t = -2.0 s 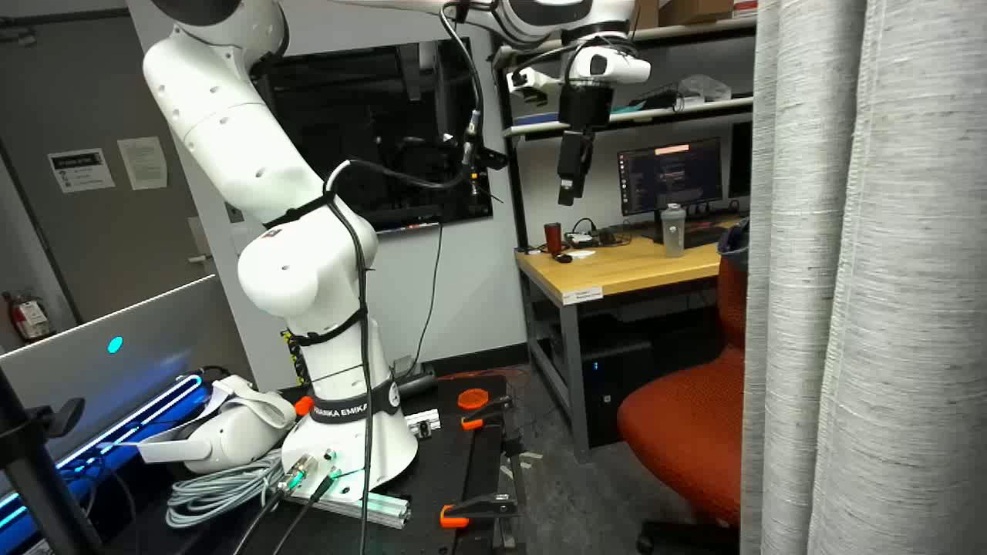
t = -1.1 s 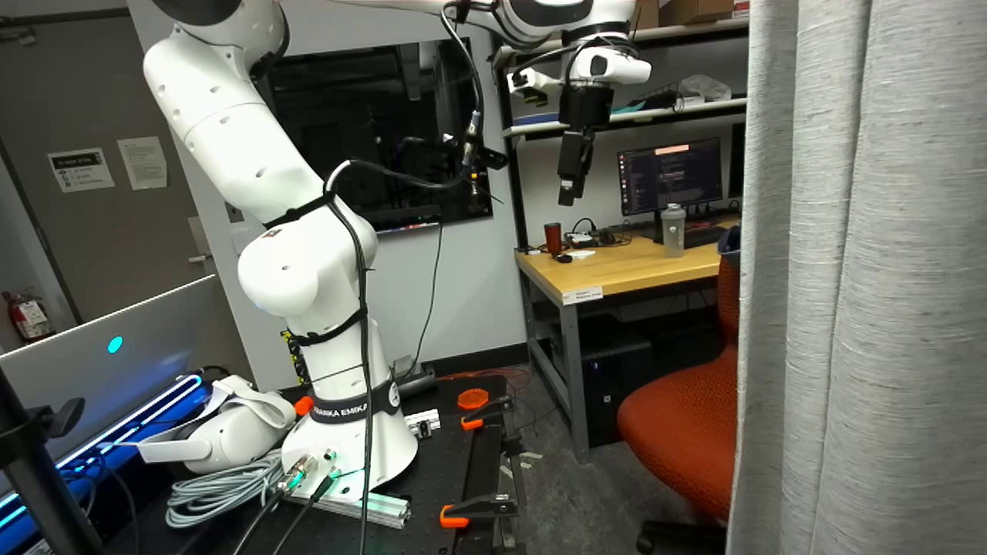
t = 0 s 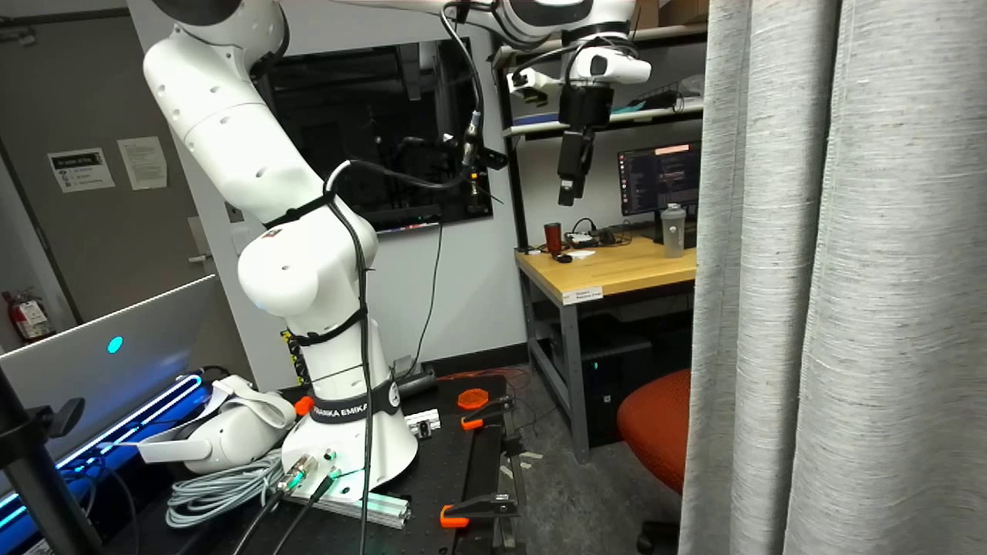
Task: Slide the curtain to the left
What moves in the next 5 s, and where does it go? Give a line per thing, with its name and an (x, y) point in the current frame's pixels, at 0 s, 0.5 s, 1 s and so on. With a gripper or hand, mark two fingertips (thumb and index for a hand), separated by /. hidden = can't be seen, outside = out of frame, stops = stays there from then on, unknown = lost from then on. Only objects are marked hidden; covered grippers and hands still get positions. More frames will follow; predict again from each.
grey curtain: (841, 281) (853, 279) (857, 279) (856, 279) (853, 280) (852, 281) (855, 279) (870, 285) (884, 289) (896, 292) (909, 299)
gripper: (567, 204)/(577, 197) (567, 204)/(577, 197) (567, 204)/(577, 197) (567, 204)/(577, 197) (567, 204)/(577, 197) (574, 203)/(583, 196) (632, 198)/(645, 184) (721, 176)/(734, 165) (784, 129)/(791, 126) (852, 17)/(850, 19) outside

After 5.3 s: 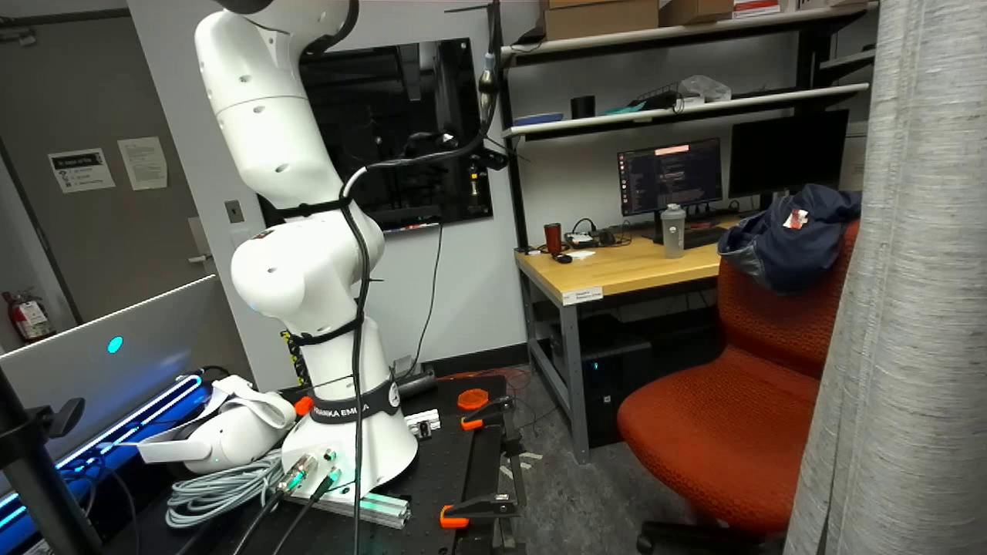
grey curtain: (916, 304) (924, 314) (931, 325) (935, 325) (948, 359) (957, 389) (958, 386) (931, 327) (886, 284) (845, 277) (804, 271)
gripper: outside outside outside outside outside outside outside outside outside outside (593, 21)/(592, 21)

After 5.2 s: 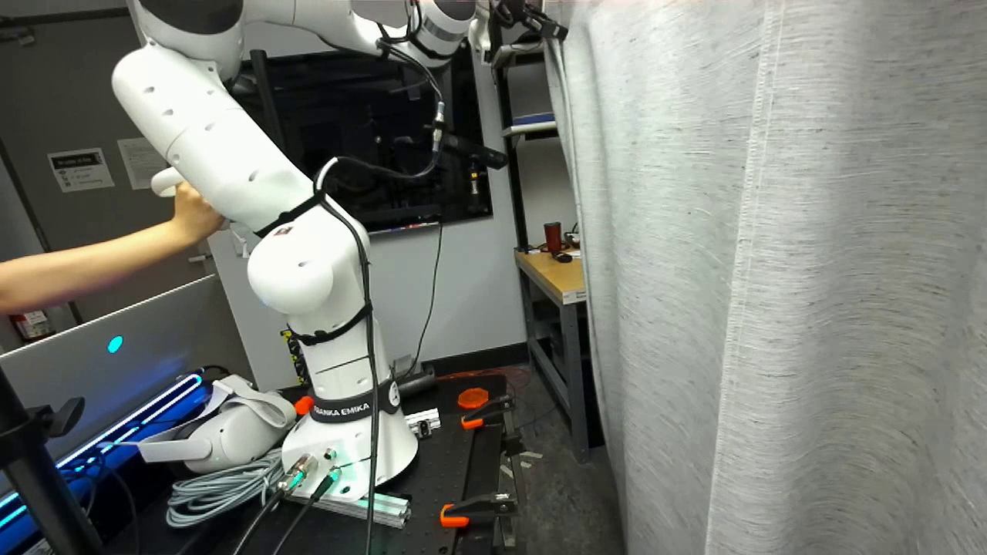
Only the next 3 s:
grey curtain: (788, 268) (768, 269) (748, 269) (734, 270) stops
human hand on the right: (188, 180)/(216, 194) (225, 199)/(249, 212) (262, 217)/(283, 230) (275, 236)/(294, 249) (241, 256)/(259, 268) (206, 275)/(224, 287) (185, 287)/(204, 299)
gripper: (566, 33)/(565, 33) (515, 46)/(514, 46) (472, 49)/(471, 49) (452, 44)/(451, 44) (454, 45)/(453, 45) stops

